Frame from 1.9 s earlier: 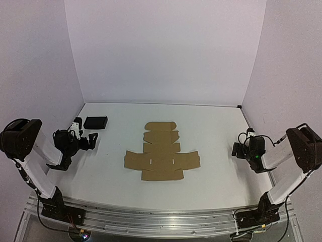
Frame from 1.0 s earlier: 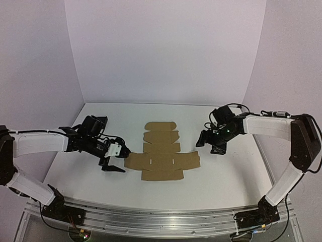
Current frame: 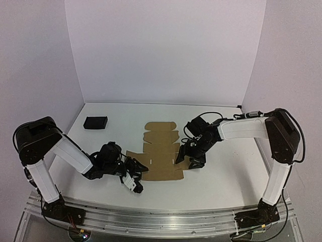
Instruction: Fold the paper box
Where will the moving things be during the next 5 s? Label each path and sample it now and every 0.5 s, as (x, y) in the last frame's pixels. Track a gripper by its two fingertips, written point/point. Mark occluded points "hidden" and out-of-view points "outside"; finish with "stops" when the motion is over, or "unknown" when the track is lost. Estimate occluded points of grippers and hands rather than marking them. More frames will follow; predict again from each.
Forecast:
brown cardboard box blank: (162, 154) (158, 150) (154, 147) (147, 149) (144, 150) (146, 155) (150, 161) (152, 166) (153, 166) (156, 161) (155, 161)
robot's left gripper: (147, 169)/(143, 176) (144, 176)/(143, 177) (147, 166)/(147, 166) (143, 166)/(143, 166) (142, 167)/(142, 167) (142, 159)/(139, 168) (128, 131)/(135, 138) (126, 145)/(135, 145) (134, 151)/(138, 150) (138, 149)/(138, 149) (135, 150)/(135, 150)
robot's right gripper: (176, 163)/(189, 168) (175, 165)/(188, 171) (176, 154)/(188, 155) (175, 178)/(174, 160) (165, 169)/(163, 158) (164, 166)/(164, 166) (164, 178)/(164, 178) (165, 186)/(165, 186) (165, 185)/(165, 185) (165, 184)/(165, 184) (165, 182)/(165, 177)

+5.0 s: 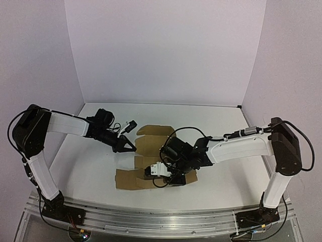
brown cardboard box blank: (155, 161) (152, 171) (152, 171) (153, 171) (153, 170) stops
robot's left gripper: (135, 150)/(135, 150) (131, 155)/(131, 155) (131, 156)/(131, 156) (132, 155)/(132, 155) (133, 155)/(133, 155) (131, 149)/(129, 162) (132, 183)/(118, 198) (134, 183)/(126, 193) (134, 185)/(131, 189) (141, 166)/(133, 181) (135, 140)/(131, 156)
robot's right gripper: (165, 182)/(165, 177) (158, 173)/(164, 156) (176, 148)/(190, 135) (167, 146)/(177, 136) (164, 142)/(166, 139) (166, 139)/(166, 139) (167, 138)/(167, 138) (166, 140)/(166, 140) (163, 141)/(163, 141) (165, 143)/(165, 143) (167, 142)/(167, 142)

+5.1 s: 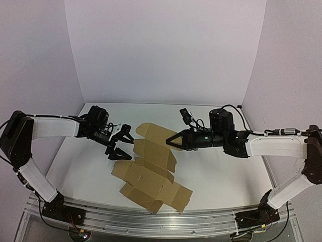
robot's left gripper: (135, 142)/(131, 158) (136, 153)/(134, 160) (136, 158)/(136, 158) (135, 161)/(135, 161) (137, 159)/(137, 159) (138, 158)/(138, 159) (137, 159)/(137, 159) (137, 159)/(137, 159) (135, 145)/(131, 156) (129, 186)/(115, 200) (135, 182)/(129, 191)
robot's right gripper: (167, 142)/(167, 142) (166, 139)/(166, 139) (171, 140)/(172, 140) (172, 153)/(179, 156) (182, 148)/(194, 145) (172, 183)/(182, 178) (167, 178)/(173, 175) (165, 174)/(166, 174) stops

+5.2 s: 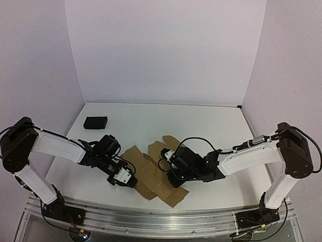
robot's left gripper: (137, 180)/(133, 186) (144, 170)/(140, 177) (138, 184)/(138, 184) (139, 184)/(139, 184) (140, 183)/(140, 183) (142, 181)/(142, 181) (138, 181)/(137, 181) (136, 181)/(136, 181) (136, 180)/(136, 180) (135, 179)/(135, 179) (139, 171)/(132, 181)
robot's right gripper: (168, 176)/(169, 175) (168, 178)/(168, 178) (166, 176)/(167, 176) (163, 177)/(168, 175) (159, 177)/(165, 174) (180, 169)/(192, 168) (186, 190)/(197, 178) (186, 202)/(181, 184) (171, 189)/(170, 184) (166, 187)/(166, 187) (154, 181)/(154, 181)

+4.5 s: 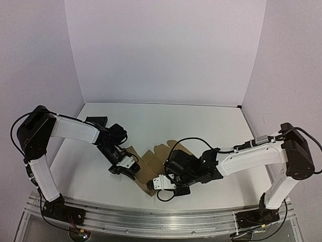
brown cardboard box blank: (158, 168) (157, 167) (159, 168) (161, 172) (160, 173) (156, 176) (154, 179) (154, 181) (165, 181) (172, 182) (169, 183)
robot's left gripper: (135, 178)/(135, 179) (139, 171)/(132, 181) (135, 156)/(126, 170) (131, 143)/(135, 150) (135, 149)/(140, 150) (137, 151)/(141, 152) (134, 153)/(139, 154) (129, 155)/(136, 156) (129, 154)/(137, 155) (133, 145)/(134, 154) (134, 163)/(126, 182)
robot's right gripper: (166, 187)/(166, 187) (153, 182)/(153, 181) (152, 189)/(152, 189) (147, 186)/(147, 186) (145, 185)/(145, 185) (134, 176)/(134, 176) (137, 169)/(137, 169) (134, 168)/(134, 168) (139, 170)/(140, 170) (145, 177)/(145, 177) (142, 171)/(142, 172)

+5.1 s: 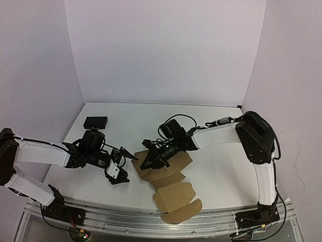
brown cardboard box blank: (168, 183) (168, 185) (171, 184) (170, 186) (168, 184) (168, 183) (170, 179) (171, 177) (170, 172) (166, 167) (163, 163)
robot's left gripper: (137, 159)/(129, 180) (142, 162)/(136, 175) (142, 166)/(139, 172) (140, 171)/(138, 173) (136, 176)/(135, 178) (137, 175)/(135, 178) (140, 170)/(138, 174) (142, 170)/(140, 174) (142, 170)/(141, 174) (143, 169)/(141, 175) (142, 162)/(131, 179)
robot's right gripper: (142, 169)/(142, 169) (141, 169)/(141, 170) (141, 171)/(142, 172) (140, 169)/(144, 175) (146, 164)/(153, 169) (186, 185)/(201, 188) (199, 197)/(213, 205) (196, 197)/(209, 207) (189, 192)/(200, 202) (194, 183)/(198, 188) (193, 180)/(195, 182)

